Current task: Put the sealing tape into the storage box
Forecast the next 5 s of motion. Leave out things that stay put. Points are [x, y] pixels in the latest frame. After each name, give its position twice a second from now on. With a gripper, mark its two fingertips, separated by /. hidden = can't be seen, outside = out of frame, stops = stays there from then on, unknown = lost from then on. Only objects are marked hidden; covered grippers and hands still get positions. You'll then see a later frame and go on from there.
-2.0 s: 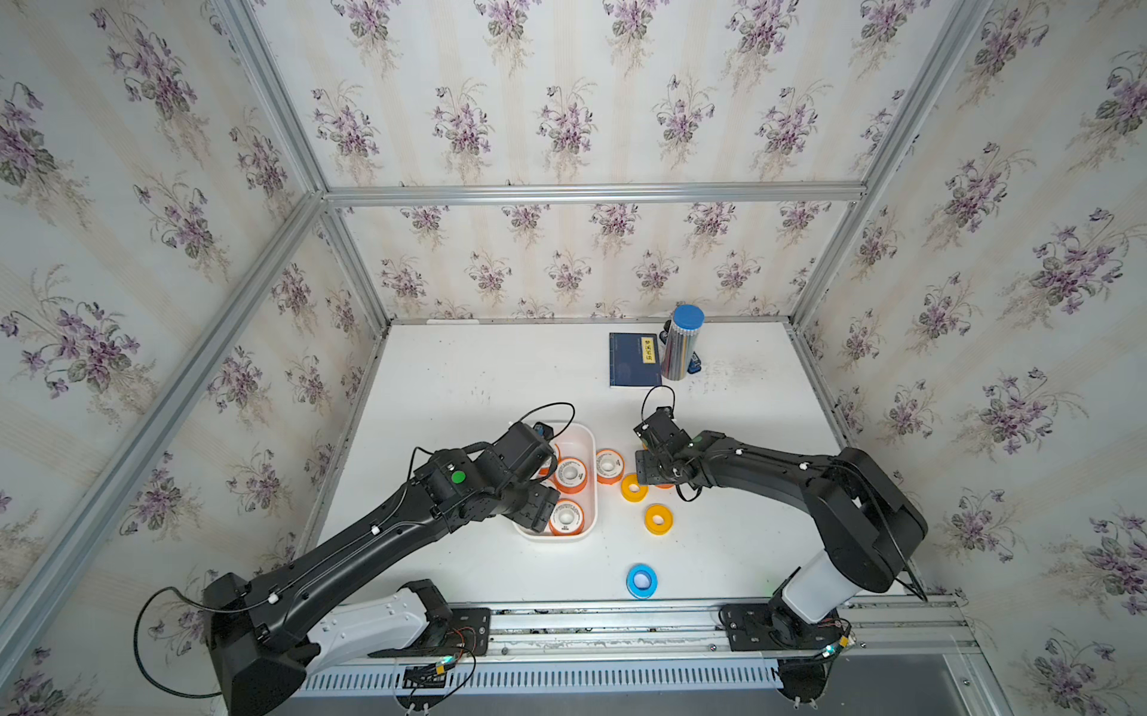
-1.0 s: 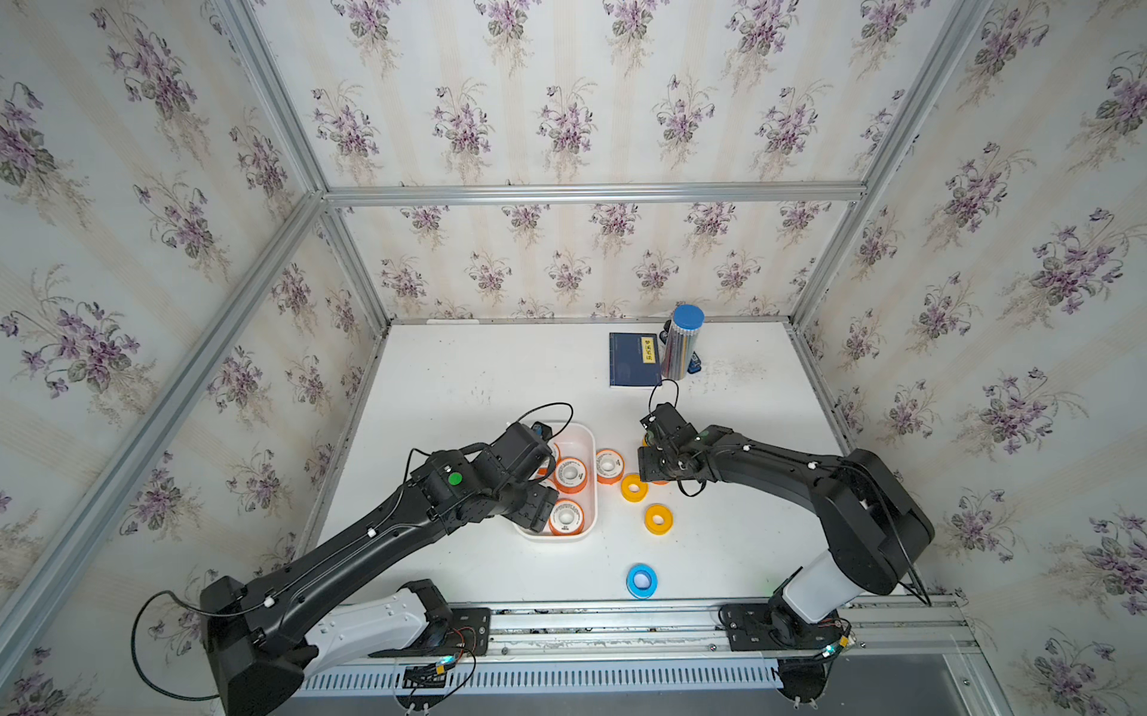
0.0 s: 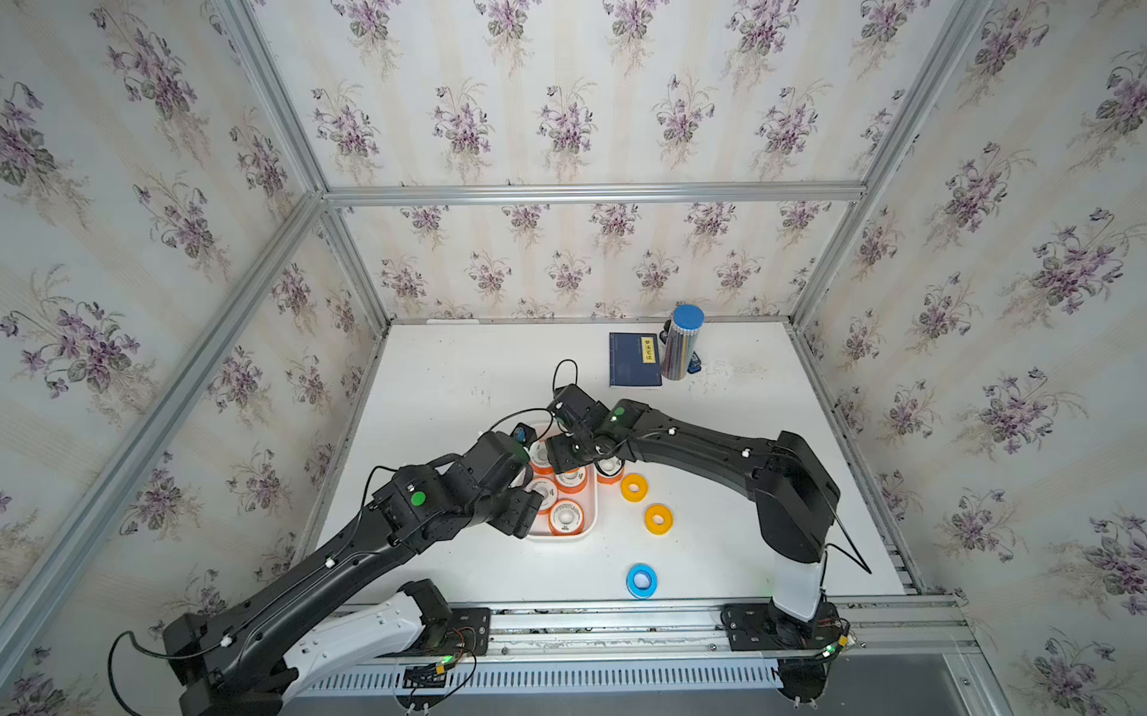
robot's left gripper: [500, 484]/[538, 505] [499, 484]/[537, 505] [499, 484]/[537, 505] [498, 484]/[537, 505] [499, 484]/[538, 505] [499, 484]/[538, 506] [499, 484]/[538, 506] [499, 484]/[538, 506] [498, 484]/[537, 505] [500, 480]/[539, 502] [573, 441]/[603, 468]
robot's right gripper: [550, 459]/[580, 449] [530, 459]/[559, 448] [529, 456]/[557, 444] [527, 453]/[555, 441] [530, 456]/[559, 443] [529, 457]/[560, 443] [528, 459]/[559, 444] [528, 460]/[562, 444] [539, 455]/[576, 438] [623, 450]/[660, 443] [665, 476]/[702, 477]

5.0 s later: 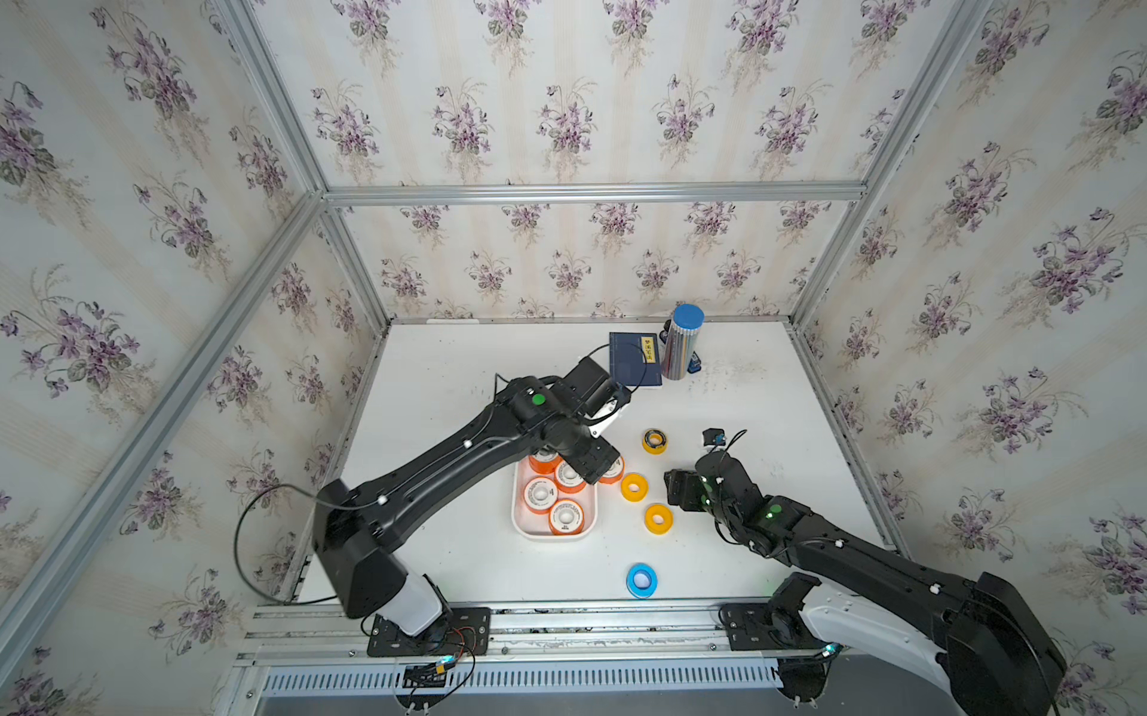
orange and white tape roll: [609, 465] [609, 465] [609, 465] [609, 465] [609, 465] [609, 465] [609, 460] [596, 455] [570, 461] [568, 469] [568, 471]
robot's left gripper: [578, 441]/[607, 468] [615, 433]/[633, 464] [612, 443]/[625, 476] [607, 449]/[619, 481] [607, 454]/[617, 482] [607, 456]/[617, 481] [613, 445]/[624, 470] [606, 432]/[617, 457] [567, 444]/[583, 467] stops

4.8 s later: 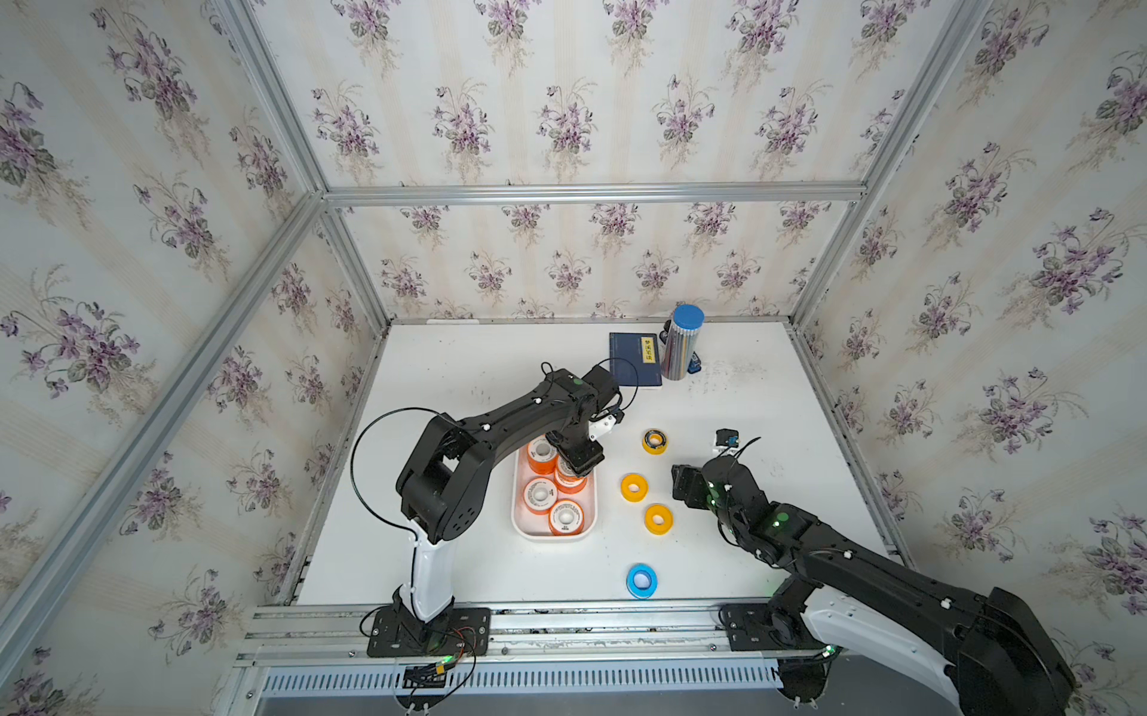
robot's left gripper: [568, 453]/[586, 474] [566, 453]/[587, 477] [567, 455]/[588, 479] [571, 454]/[591, 478] [570, 460]/[589, 483] [566, 463]/[585, 487] [569, 456]/[590, 482] [561, 432]/[587, 458] [502, 467]/[534, 484] [494, 474]/[527, 490] [494, 476]/[524, 491]
robot's right gripper: [674, 468]/[712, 473] [674, 468]/[712, 473] [674, 468]/[712, 473] [673, 468]/[711, 473] [673, 469]/[711, 473] [673, 469]/[711, 474] [673, 469]/[711, 473] [673, 469]/[711, 474] [652, 459]/[691, 461] [639, 439]/[676, 439] [636, 435]/[669, 435]

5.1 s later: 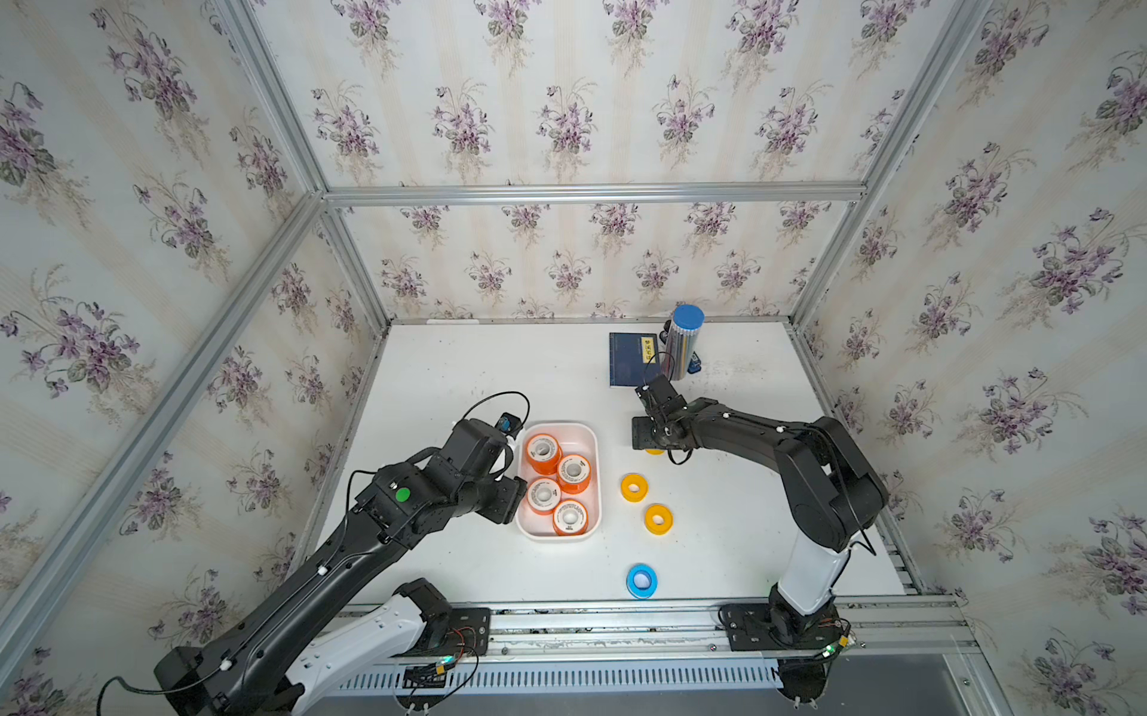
yellow and black tape roll: [654, 440] [654, 440] [654, 440] hidden hidden hidden hidden hidden hidden hidden [543, 494]
robot's left gripper: [495, 476]/[525, 491] [496, 475]/[526, 490] [494, 474]/[523, 487] [490, 472]/[519, 484] [451, 460]/[485, 465] [442, 459]/[478, 462] [445, 460]/[481, 464] [447, 460]/[486, 465] [447, 461]/[487, 466] [447, 461]/[487, 466] [463, 461]/[495, 467]
robot's right gripper: [637, 436]/[670, 436] [641, 439]/[667, 439] [644, 438]/[667, 438] [608, 439]/[632, 433] [542, 484]/[563, 469] [526, 503]/[547, 487] [531, 503]/[552, 487] [529, 498]/[550, 481] [530, 497]/[554, 478] [530, 495]/[555, 476] [599, 442]/[627, 433]

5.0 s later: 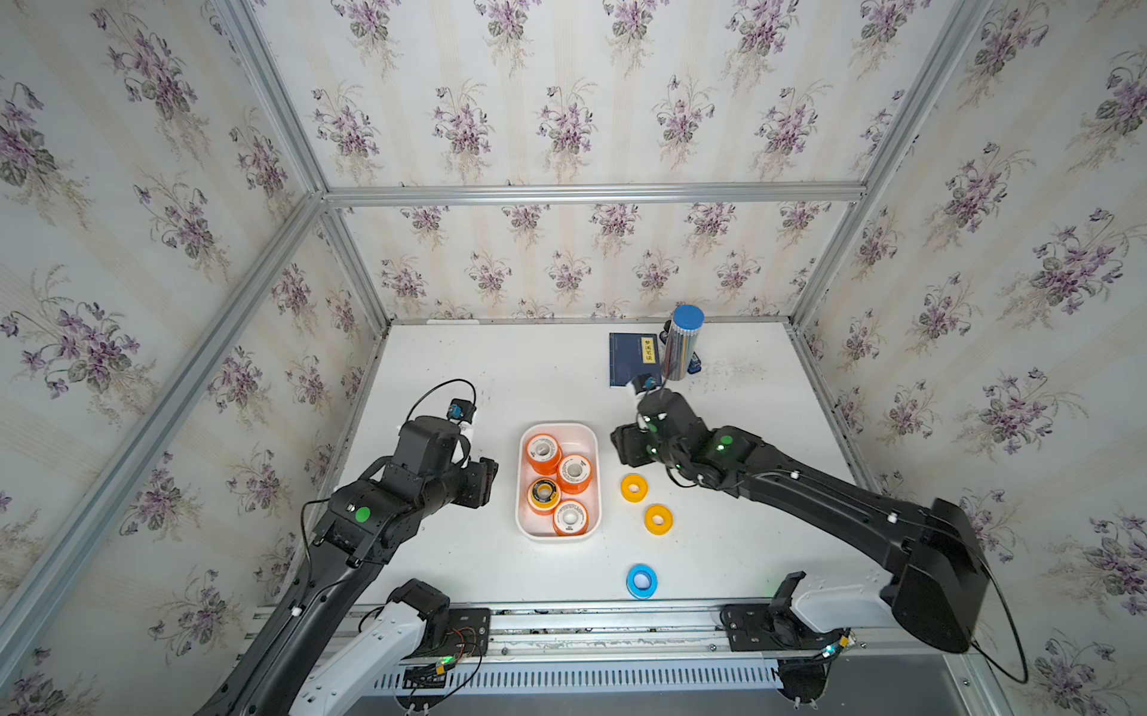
yellow tape roll: [633, 487] [633, 487] [633, 487] [633, 487] [633, 487] [633, 487] [631, 476] hidden [568, 513] stops
robot's left gripper: [466, 461]/[497, 467] [558, 458]/[581, 474] [623, 460]/[643, 480] [628, 473]/[647, 495] [628, 478]/[647, 498] [628, 480]/[643, 496] [620, 467]/[636, 484] [571, 499]/[588, 515] [570, 504]/[588, 519] stops
robot's right gripper: [610, 438]/[637, 430] [688, 463]/[715, 469] stops

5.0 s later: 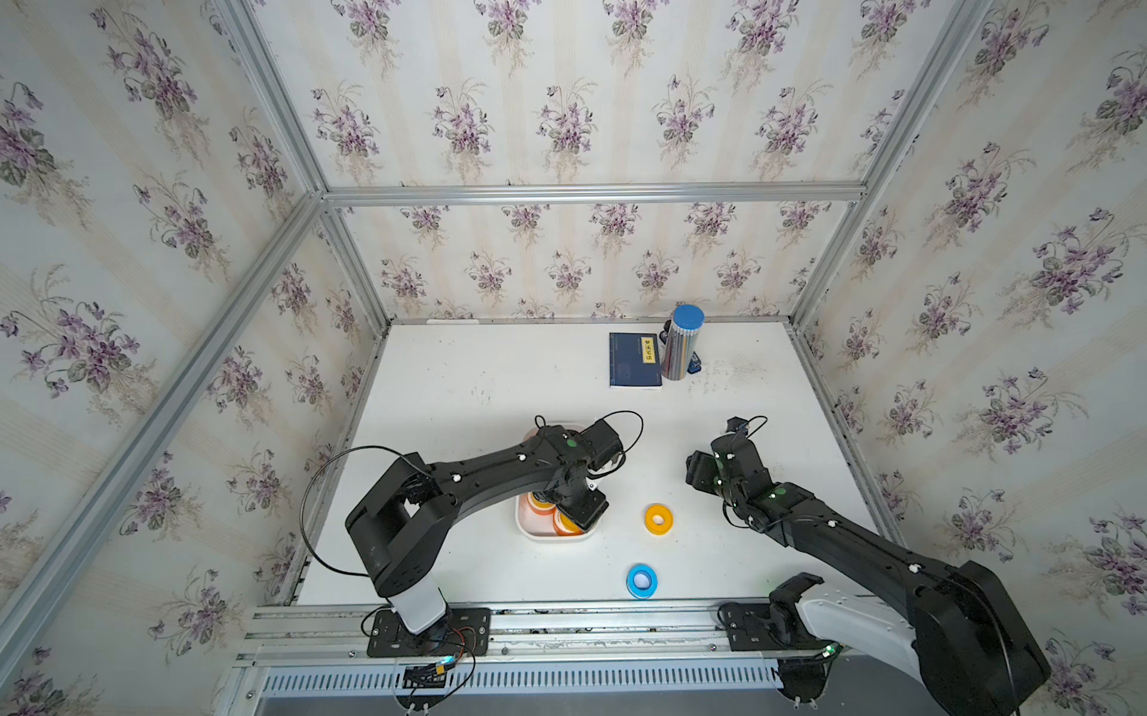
yellow tape roll: [658, 519] [658, 519] [658, 519] hidden hidden hidden hidden hidden [543, 446] stops
robot's left gripper: [569, 505]/[592, 525] [573, 494]/[598, 514] [529, 484]/[558, 504] [514, 492]/[545, 513] [516, 492]/[546, 512] [516, 492]/[547, 512] [512, 488]/[543, 508] [503, 482]/[536, 501] stops
robot's right gripper: [688, 460]/[716, 468] [688, 460]/[716, 468] [663, 466]/[693, 469] [643, 512]/[677, 507] [646, 523]/[677, 517] [645, 519]/[669, 514] [622, 491]/[646, 485] [559, 448]/[583, 440] [532, 444]/[555, 434] stops

